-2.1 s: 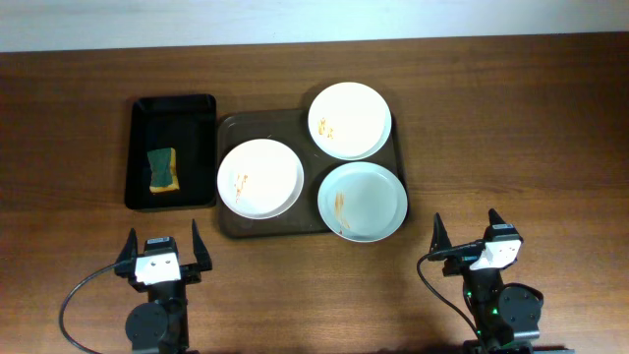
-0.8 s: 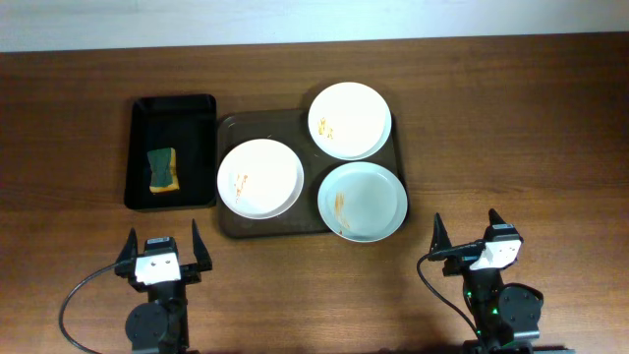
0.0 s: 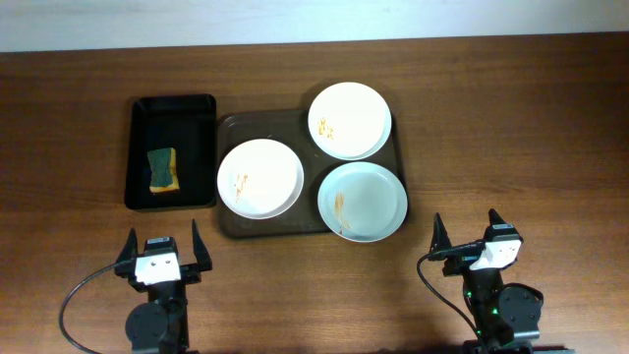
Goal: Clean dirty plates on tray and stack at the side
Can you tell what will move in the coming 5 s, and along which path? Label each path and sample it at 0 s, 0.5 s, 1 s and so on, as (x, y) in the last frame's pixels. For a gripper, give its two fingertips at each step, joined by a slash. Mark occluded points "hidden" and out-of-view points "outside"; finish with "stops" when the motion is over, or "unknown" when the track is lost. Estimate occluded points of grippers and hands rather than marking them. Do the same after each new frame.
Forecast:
robot's left gripper: (136, 231)/(190, 222) (136, 231)/(190, 222) (136, 231)/(190, 222) (135, 228)/(190, 220) (148, 221)/(203, 220) (160, 215)/(215, 221) (154, 184)/(209, 191) (168, 168)/(218, 174) (189, 166)/(233, 167) (163, 149)/(210, 141) (139, 155)/(185, 146)
robot's right gripper: (438, 215)/(489, 211) (438, 215)/(489, 211) (438, 215)/(489, 211) (439, 214)/(490, 209) (440, 212)/(492, 207) (443, 208)/(497, 200) (438, 190)/(492, 181) (428, 171)/(479, 162) (404, 131)/(448, 125) (313, 138)/(351, 130) (282, 169)/(319, 158)

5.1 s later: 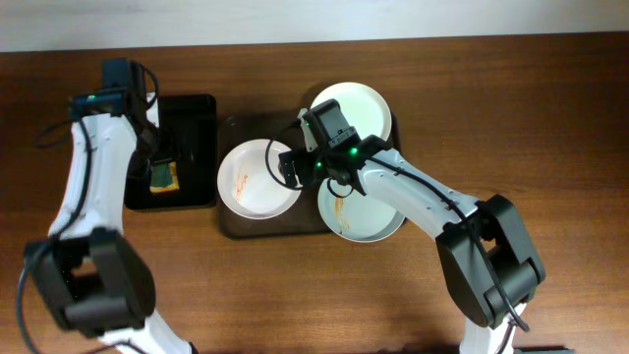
green and yellow sponge: (163, 170) (163, 170) (163, 170) (166, 163) (170, 138) (187, 132) (204, 126) (208, 125) (214, 125) (237, 133) (251, 158)
pinkish white plate: (260, 179) (260, 179) (260, 179) (260, 179) (260, 179) (260, 181) (260, 183) (281, 165) (279, 166) (277, 171) (275, 163)
robot's left gripper: (142, 166)/(184, 156) (140, 176)/(172, 167) (154, 177)/(174, 172) (168, 175)/(168, 175) (173, 139)/(173, 139) (181, 131)/(181, 131) (207, 125)/(207, 125) (210, 125)/(210, 125) (212, 125)/(212, 125) (243, 131)/(243, 131) (252, 157)/(252, 157)
robot's right gripper: (282, 169)/(319, 157) (283, 168)/(321, 157) (284, 169)/(322, 158) (288, 168)/(318, 159) (295, 168)/(310, 164) (297, 177)/(310, 176) (302, 179)/(302, 179) (320, 158)/(330, 159) (310, 166)/(320, 166) (316, 170)/(316, 170) (317, 162)/(317, 162)

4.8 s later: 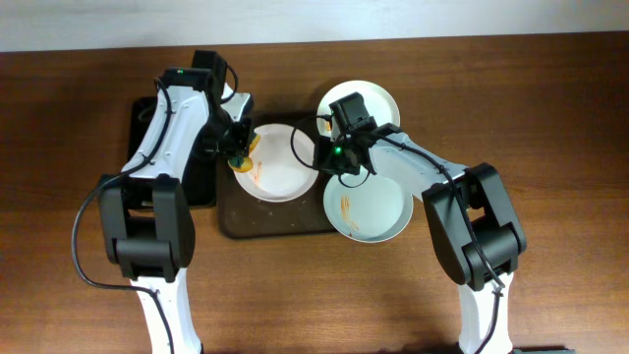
green and yellow sponge: (245, 154) (261, 164) (251, 154) (269, 152) (262, 153) (270, 170) (258, 158) (274, 154) (274, 154) (263, 157) (253, 161)
robot's left gripper: (246, 154)/(246, 154) (262, 165)/(262, 165) (242, 153)/(242, 153) (275, 159)/(275, 159) (251, 153)/(251, 153) (284, 164)/(284, 164) (242, 167)/(242, 167) (283, 171)/(283, 171) (246, 153)/(246, 153) (266, 183)/(266, 183) (268, 161)/(268, 161)

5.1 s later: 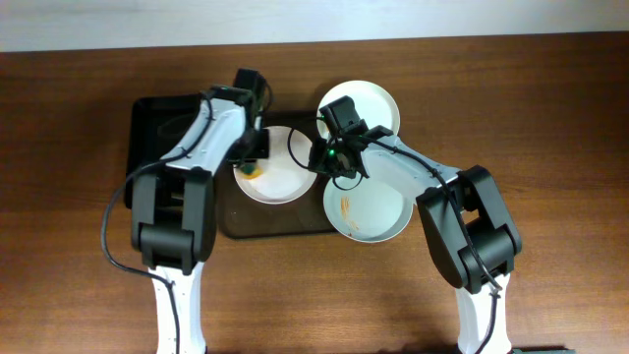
green and yellow sponge: (251, 161) (241, 130) (230, 119) (231, 118) (232, 116) (233, 114) (233, 112) stops
pinkish white plate: (275, 164) (276, 175) (293, 159) (296, 138) (305, 129) (320, 138) (377, 148) (433, 157) (478, 165) stops
robot's left gripper: (247, 164)/(247, 164) (243, 129)/(243, 129) (229, 120)/(229, 120) (233, 122)/(233, 122) (234, 116)/(234, 116) (234, 115)/(234, 115) (234, 115)/(234, 115) (235, 111)/(235, 111) stops
robot's right gripper: (315, 165)/(315, 165) (317, 175)/(317, 175) (332, 150)/(332, 150) (331, 138)/(332, 138) (322, 135)/(323, 135) (364, 143)/(365, 143) (494, 133)/(494, 133) (522, 182)/(522, 182) (494, 185)/(511, 198) (467, 174)/(492, 188) (402, 204)/(418, 209)

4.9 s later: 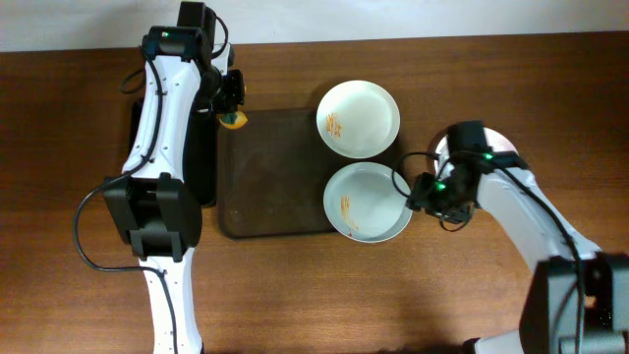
green and yellow sponge: (233, 108) (233, 108) (234, 108) (234, 108) (234, 108) (234, 108) (239, 116) (244, 125) (256, 144) (269, 164) (281, 183)
pale blue plate: (369, 203) (367, 202) (320, 181) (305, 190) (305, 190) (302, 190) (289, 185) (276, 179) stops
robot's left gripper: (235, 108)/(235, 108) (235, 109)/(235, 109) (236, 109)/(236, 109) (236, 109)/(236, 109) (236, 109)/(236, 109) (236, 109)/(236, 109) (236, 110)/(236, 110) (246, 125)/(246, 125) (253, 171)/(253, 171) (255, 186)/(255, 186) (285, 190)/(285, 190)
robot's right gripper: (406, 204)/(428, 211) (410, 208)/(410, 208) (363, 179)/(364, 179) (335, 194)/(335, 195) (346, 183)/(362, 186) (336, 194)/(344, 195) (328, 189)/(329, 189) (317, 183)/(317, 183) stops

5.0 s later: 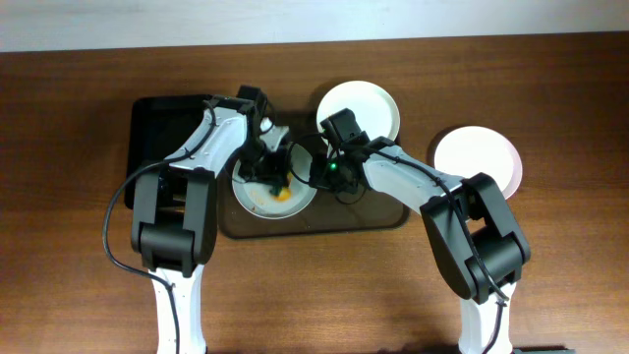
green and yellow sponge: (281, 183) (246, 184) (260, 212) (271, 201) (282, 190) (276, 187) (247, 194) (261, 197) (265, 188) (252, 194) (273, 202)
pale blue plate: (274, 180) (272, 182) (271, 187) (271, 187) (271, 187) (269, 188) (267, 191) (266, 193) (266, 188) (266, 191) (264, 195)
robot's left gripper: (285, 190)/(285, 190) (241, 189)/(241, 189) (265, 223)/(265, 223) (256, 177)/(256, 177) (261, 181)/(261, 181) (300, 182)/(300, 182) (241, 188)/(241, 188) (267, 211)/(267, 211) (273, 174)/(273, 174) (235, 209)/(235, 209) (292, 192)/(292, 192)

